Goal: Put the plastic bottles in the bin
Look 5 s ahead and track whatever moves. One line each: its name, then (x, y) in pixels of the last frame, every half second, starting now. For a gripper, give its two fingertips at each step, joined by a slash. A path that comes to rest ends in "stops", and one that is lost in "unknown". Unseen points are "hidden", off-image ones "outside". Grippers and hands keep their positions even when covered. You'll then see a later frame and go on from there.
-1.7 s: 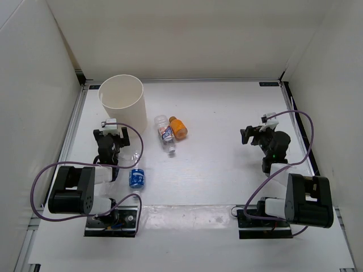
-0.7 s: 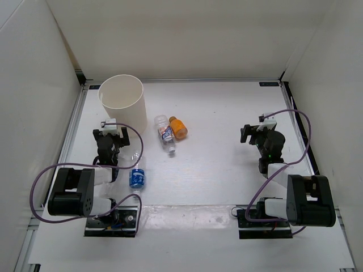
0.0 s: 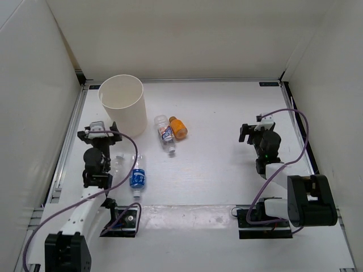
clear unlabelled bottle: (114, 176) (114, 176) (114, 176) (114, 177) (115, 177) (110, 166) (99, 126) (96, 92) (108, 90) (118, 98) (121, 101)
robot's left gripper: (92, 125)/(113, 122) (78, 134)/(100, 127) (100, 158)/(118, 149) (103, 169)/(121, 160) (106, 176)/(124, 170) (98, 162)/(111, 156) (75, 112)/(89, 102) (81, 70)/(95, 60) (99, 75)/(113, 67) (100, 83)/(118, 74) (81, 67)/(104, 59)

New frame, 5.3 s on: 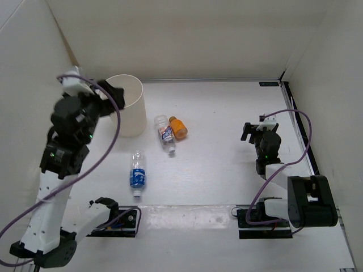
blue-labelled water bottle: (137, 173) (137, 173) (137, 173) (137, 173) (142, 163) (153, 118) (121, 66) (110, 74) (120, 96) (122, 101) (125, 101)
robot's left gripper: (100, 93)/(122, 88) (127, 153)/(147, 149) (127, 172)/(145, 165) (128, 179)/(146, 172) (134, 174)/(147, 171) (156, 125)/(170, 130) (110, 63)/(127, 62) (104, 73)/(119, 69) (101, 77)/(120, 70) (96, 82)/(115, 74) (84, 110)/(106, 104)

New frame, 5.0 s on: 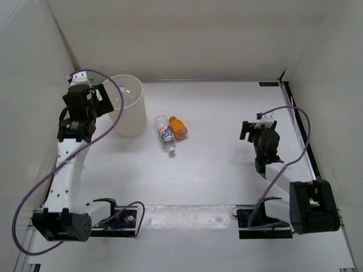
orange juice bottle: (178, 128) (178, 128) (178, 128) (178, 128) (178, 128) (178, 128) (179, 128) (177, 128) (172, 112) (162, 70) (142, 69)
robot's left gripper: (85, 108)/(106, 101) (78, 144)/(99, 138) (74, 164)/(94, 153) (81, 168)/(101, 157) (85, 169)/(104, 158) (87, 168)/(106, 158) (87, 167)/(107, 158) (91, 164)/(111, 157) stops
robot's right gripper: (243, 125)/(262, 125) (195, 112)/(208, 93) (186, 126)/(196, 116) (194, 118)/(203, 113) (191, 117)/(200, 114) (181, 123)/(190, 121) (176, 126)/(186, 126) (173, 133)/(181, 131) (177, 130)/(185, 129) (174, 78)/(184, 76) (140, 79)/(144, 69)

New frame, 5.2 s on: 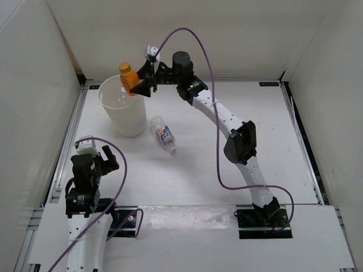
orange juice bottle: (129, 79) (123, 85) (124, 93) (127, 99) stops
robot's right gripper: (129, 90)/(131, 79) (119, 97)/(122, 85) (122, 97)/(127, 82) (121, 68)/(132, 53) (160, 66)/(175, 62) (160, 106)/(171, 103) (163, 129)/(172, 125) (163, 130)/(173, 126) (159, 134)/(169, 128) (159, 131)/(165, 127) (165, 128)/(171, 124)

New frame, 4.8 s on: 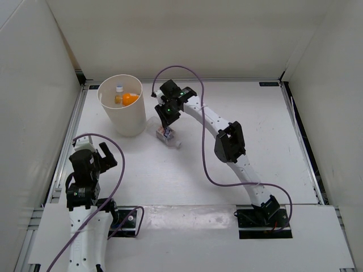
clear bottle with orange and blue label: (164, 133) (164, 133) (165, 134) (166, 134) (170, 128) (184, 82) (148, 58) (122, 68) (115, 82) (119, 87) (122, 90)
robot's right gripper: (164, 128)/(168, 126) (164, 128)/(177, 122) (160, 129)/(171, 121) (162, 142)/(171, 132) (170, 138)/(177, 130) (180, 90)/(190, 86) (137, 60)/(147, 51) (117, 80)/(121, 68) (114, 95)/(118, 85) (116, 97)/(122, 87) (116, 91)/(125, 79)

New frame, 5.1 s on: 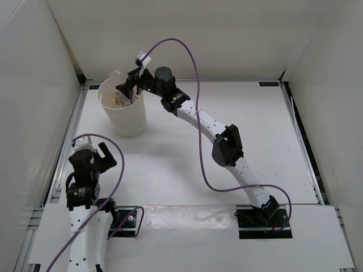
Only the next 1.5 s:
clear bottle with orange and blue label: (123, 90) (129, 91) stops
robot's left gripper: (91, 163)/(110, 154) (89, 163)/(108, 155) (89, 161)/(108, 153) (90, 147)/(109, 138)
robot's right gripper: (117, 86)/(128, 75) (137, 56)/(151, 45) (191, 60)/(206, 55) (229, 115)/(244, 115)

